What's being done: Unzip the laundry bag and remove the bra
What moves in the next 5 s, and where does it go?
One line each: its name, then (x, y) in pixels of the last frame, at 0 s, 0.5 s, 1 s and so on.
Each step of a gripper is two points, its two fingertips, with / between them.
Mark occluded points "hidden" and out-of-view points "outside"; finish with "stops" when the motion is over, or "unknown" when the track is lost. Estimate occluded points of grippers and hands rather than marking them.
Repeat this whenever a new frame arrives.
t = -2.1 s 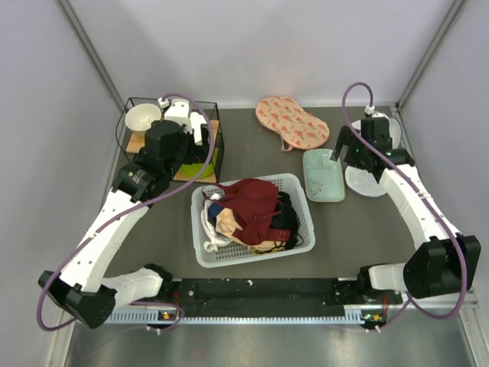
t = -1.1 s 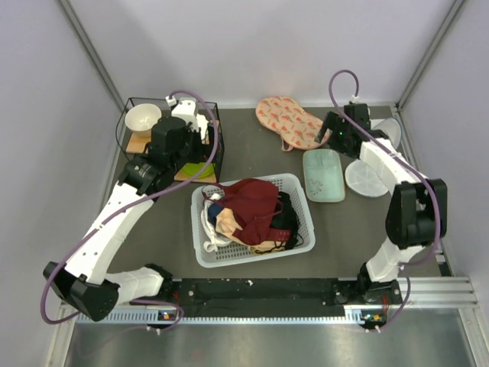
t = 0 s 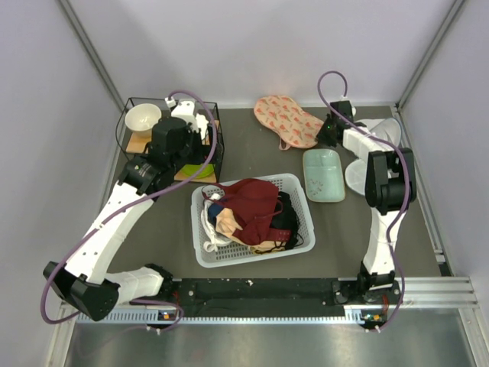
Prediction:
peach tulip-print laundry bag: (289, 122) (295, 126) (312, 146) (311, 147) (309, 148) (308, 154) (306, 156) (310, 156) (317, 165) (322, 171) (320, 163)
robot's left gripper: (193, 147)/(221, 148) (241, 150)/(267, 152) (248, 155)/(273, 158) (236, 150)/(262, 152) (232, 149)/(259, 151) (245, 146)/(270, 145) (251, 140)/(273, 135) (255, 140)/(275, 129) (277, 131)/(277, 131) (274, 126)/(276, 124) (271, 132)/(288, 124)
robot's right gripper: (317, 140)/(318, 140) (324, 123)/(324, 123) (336, 142)/(356, 151) (299, 153)/(316, 151) (305, 152)/(305, 152) (314, 132)/(314, 132) (313, 154)/(313, 154) (318, 155)/(318, 155) (325, 164)/(325, 164) (331, 169)/(331, 169) (329, 161)/(329, 161)

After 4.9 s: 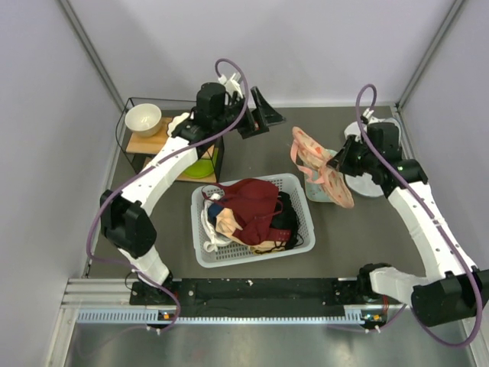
peach tulip-print laundry bag: (320, 166) (316, 146) (316, 140) (323, 141) (321, 134) (310, 119) (309, 117) (312, 120) (312, 119) (316, 122) (320, 142)
robot's left gripper: (270, 129)/(286, 120) (289, 159)/(307, 157) (301, 168)/(321, 168) (316, 165)/(316, 165) (301, 154)/(301, 154) (291, 132)/(291, 132) (290, 129)/(290, 129) (289, 134)/(289, 134) (289, 134)/(289, 134) (276, 134)/(282, 127) (265, 101)/(270, 102)
robot's right gripper: (329, 163)/(330, 163) (323, 142)/(323, 142) (322, 135)/(322, 135) (325, 132)/(325, 132) (335, 125)/(357, 137) (337, 148)/(361, 156) (338, 137)/(362, 145) (355, 109)/(360, 126) (336, 107)/(335, 117) (339, 103)/(339, 103) (331, 128)/(331, 128)

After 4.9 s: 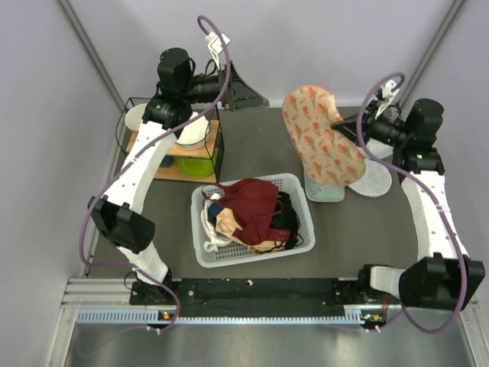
peach tulip-print laundry bag: (322, 139) (313, 162) (312, 164) (307, 174) (304, 166) (310, 172) (321, 176) (328, 175) (327, 177) stops
robot's left gripper: (263, 102)/(268, 102) (274, 103)/(278, 109) (297, 123)/(294, 130) (299, 127)/(299, 127) (293, 127)/(293, 127) (298, 127)/(298, 127) (290, 105)/(296, 126) (315, 123)/(322, 133) (325, 139)/(329, 141) (326, 143)/(327, 144) (322, 144)/(322, 144)
robot's right gripper: (331, 124)/(332, 124) (328, 148)/(328, 148) (326, 150)/(326, 150) (322, 169)/(328, 144) (321, 152)/(330, 138) (311, 140)/(312, 138) (311, 148)/(311, 147) (318, 149)/(318, 148) (316, 151)/(316, 150) stops

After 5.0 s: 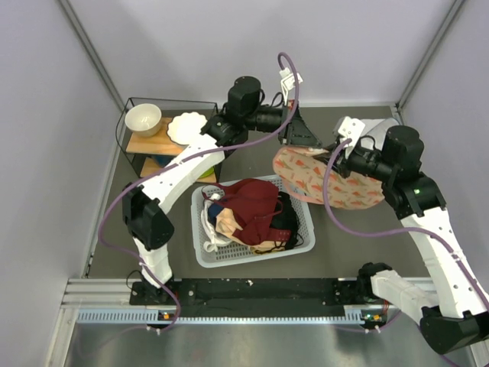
peach tulip-print laundry bag: (327, 179) (327, 177) (333, 171) (324, 146) (321, 149) (318, 148) (317, 153) (315, 153) (317, 146) (312, 156) (324, 172)
robot's left gripper: (321, 144)/(321, 144) (291, 132)/(291, 132) (295, 115)/(295, 115) (298, 88)/(298, 88) (323, 111)/(323, 111) (325, 109)/(325, 109) (326, 109)/(326, 109) (324, 113)/(324, 113) (306, 104)/(306, 104) (312, 117)/(312, 117) (302, 112)/(302, 112)
robot's right gripper: (315, 153)/(316, 152) (323, 148)/(324, 147) (338, 140)/(339, 139) (338, 114)/(339, 114) (331, 146)/(354, 136) (334, 121)/(354, 98) (323, 132)/(335, 106) (327, 130)/(327, 130) (349, 124)/(349, 123) (357, 158)/(357, 158) (364, 173)/(372, 174)

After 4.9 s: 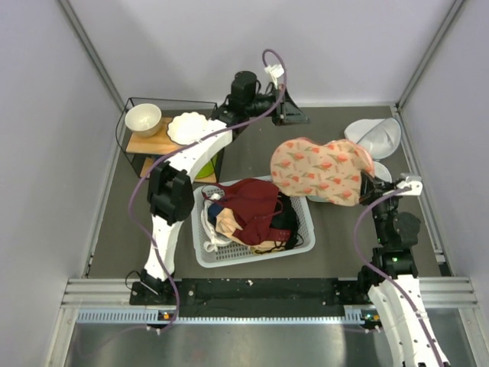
peach tulip-print laundry bag: (322, 171) (339, 179) (345, 188) (347, 191) (346, 192) (346, 192) (347, 187) (369, 158) (340, 174) (324, 193) (329, 195)
robot's left gripper: (309, 120)/(309, 120) (306, 115)/(306, 115) (307, 126)/(307, 126) (317, 150)/(317, 150) (310, 152)/(310, 152) (308, 151)/(308, 151) (309, 154)/(309, 154) (313, 145)/(313, 145) (305, 114)/(305, 114) (301, 121)/(301, 121) (294, 145)/(294, 145)
robot's right gripper: (364, 171)/(365, 171) (364, 166)/(379, 168) (386, 176)/(408, 191) (382, 199)/(400, 217) (384, 211)/(391, 219) (381, 209)/(392, 222) (385, 208)/(385, 208) (398, 153)/(398, 153) (362, 136)/(362, 136) (350, 154)/(350, 153) (350, 151)/(350, 151)

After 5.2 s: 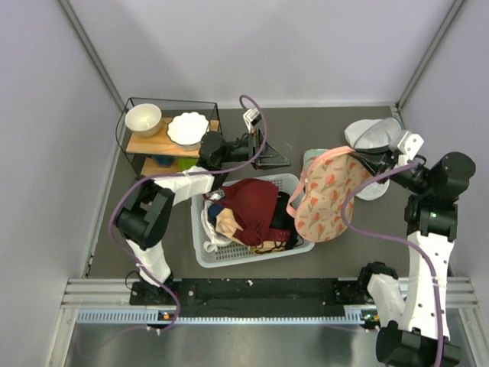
peach tulip-print laundry bag: (329, 194) (329, 189) (329, 187) (329, 187) (328, 187) (328, 187) (333, 166) (333, 148) (318, 148) (321, 152) (334, 161)
robot's left gripper: (291, 163)/(290, 162) (300, 179)/(297, 180) (306, 180)/(303, 181) (308, 177)/(306, 178) (307, 177)/(306, 177) (306, 177)/(306, 177) (300, 175)/(300, 175) (286, 143)/(286, 143) (305, 119)/(305, 119) (318, 117)/(318, 117) (327, 122)/(327, 122)
robot's right gripper: (351, 150)/(351, 149) (352, 147)/(352, 147) (352, 146)/(352, 145) (352, 146)/(352, 145) (353, 145)/(353, 145) (354, 145)/(354, 144) (364, 129)/(364, 129) (389, 126)/(389, 126) (363, 181)/(373, 180) (351, 177)/(374, 171) (336, 151)/(361, 136)

